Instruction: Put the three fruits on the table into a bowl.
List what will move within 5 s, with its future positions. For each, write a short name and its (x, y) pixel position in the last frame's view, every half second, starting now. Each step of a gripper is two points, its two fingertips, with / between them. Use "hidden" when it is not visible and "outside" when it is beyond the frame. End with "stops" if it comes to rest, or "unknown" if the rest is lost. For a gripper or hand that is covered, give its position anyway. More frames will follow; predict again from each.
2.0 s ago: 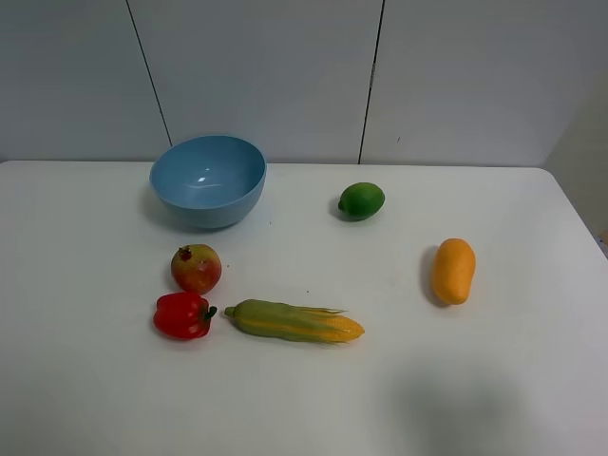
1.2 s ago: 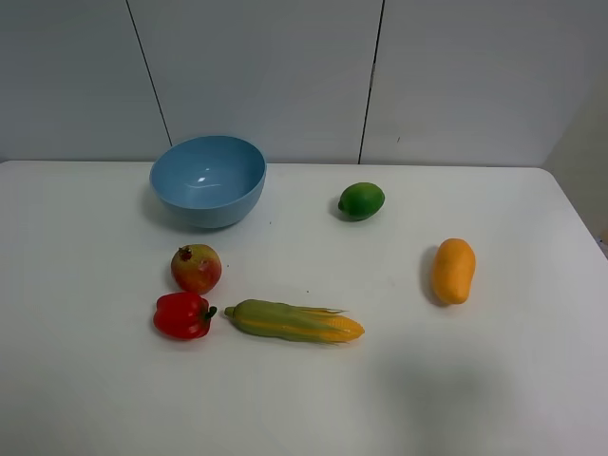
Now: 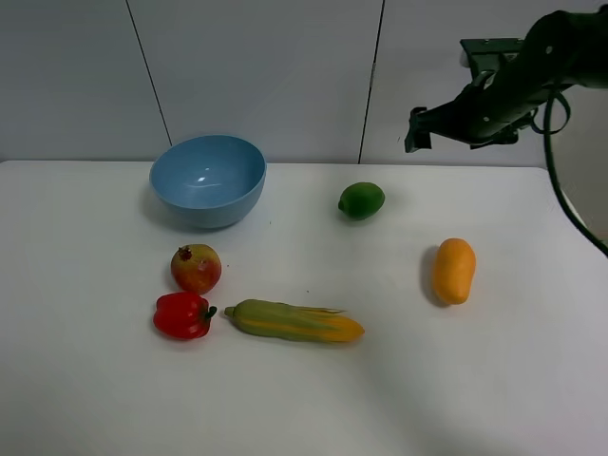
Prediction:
green lime: (361, 200) (361, 200) (361, 200) (361, 200) (361, 200) (361, 201) (320, 151) (253, 93) (225, 166) (216, 195) (207, 181)
right gripper: (407, 150)/(424, 147) (344, 158)/(396, 181) (335, 165)/(384, 199) (342, 176)/(387, 215) (338, 185)/(378, 224) (341, 192)/(369, 221) (300, 141)/(322, 162) (228, 83)/(242, 91) (196, 151)/(214, 163) (193, 144)/(210, 157) outside

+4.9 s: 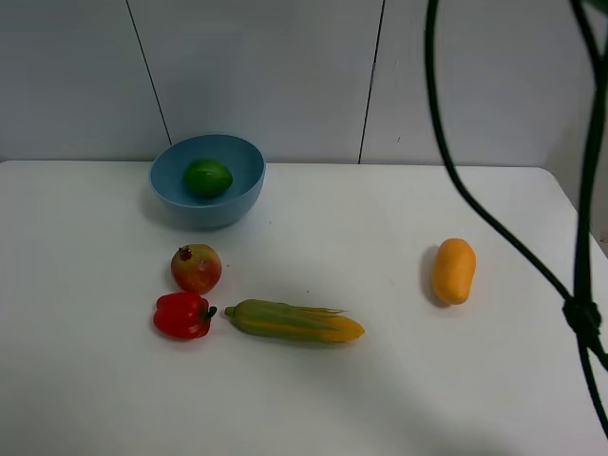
green lime: (208, 179) (205, 187) (203, 195) (210, 189) (206, 190) (208, 189) (210, 187) (209, 188) (206, 185) (203, 182) (202, 181)
orange mango: (453, 271) (453, 271) (453, 271) (453, 271) (453, 271) (449, 263) (391, 125) (260, 116) (231, 149) (232, 179) (233, 185)
right gripper: outside outside (479, 256)/(467, 270) (460, 255)/(450, 273) (432, 260)/(430, 281) (427, 256)/(430, 277) (367, 127)/(380, 147) (233, 125)/(251, 142) (194, 89)/(213, 105) (183, 31)/(203, 48) outside

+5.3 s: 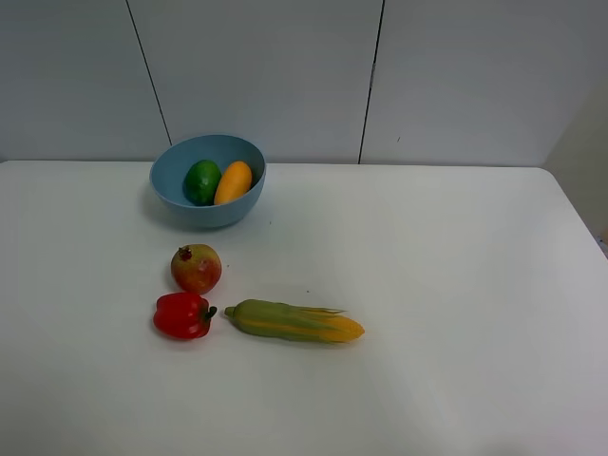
left gripper: outside outside outside outside outside outside outside (107, 227)/(106, 212) (210, 253)/(207, 233) (217, 266)/(215, 245) (212, 272)/(214, 252)

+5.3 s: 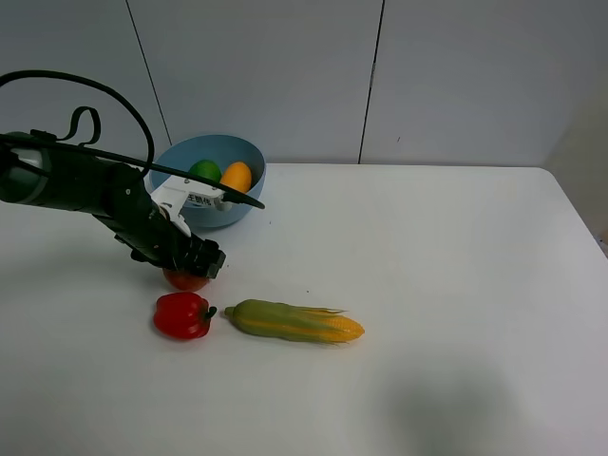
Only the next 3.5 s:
red-yellow pomegranate: (187, 267) (181, 202) (191, 137) (198, 174) (198, 191) (198, 198) stops
left gripper: (209, 276)/(214, 256) (204, 211)/(210, 191) (211, 146)/(218, 130) (218, 170)/(224, 154) outside outside outside outside

